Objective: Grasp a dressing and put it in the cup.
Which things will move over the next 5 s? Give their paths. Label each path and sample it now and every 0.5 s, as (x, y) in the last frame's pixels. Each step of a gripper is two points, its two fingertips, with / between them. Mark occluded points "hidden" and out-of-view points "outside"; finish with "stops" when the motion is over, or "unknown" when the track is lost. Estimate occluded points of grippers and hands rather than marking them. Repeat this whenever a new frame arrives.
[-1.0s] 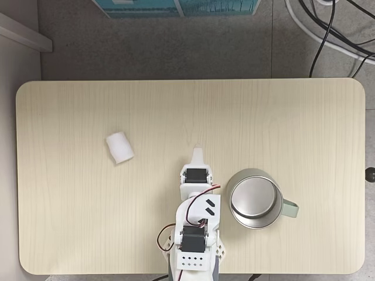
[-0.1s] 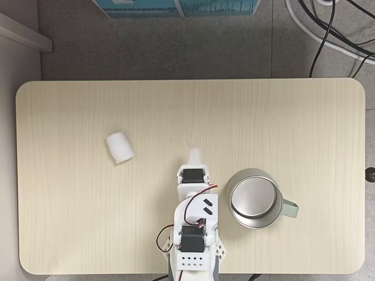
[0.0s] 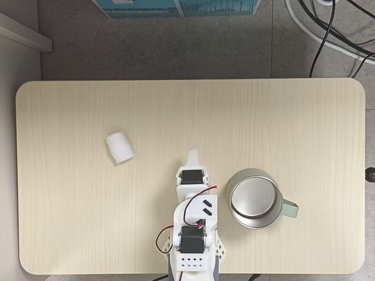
white gauze dressing roll: (120, 148) (120, 148) (120, 148) (120, 148) (120, 148) (126, 148) (133, 149) (141, 150) (241, 178) (262, 196) (265, 197)
white robot gripper: (193, 144)/(193, 147) (170, 149)/(178, 150) (127, 138)/(145, 142) (105, 150)/(132, 140) (108, 154)/(131, 143) (117, 152)/(136, 145) (127, 149)/(141, 148) (136, 147)/(146, 150) (247, 172)/(242, 177) (269, 191)/(262, 196) (271, 191)/(264, 198)

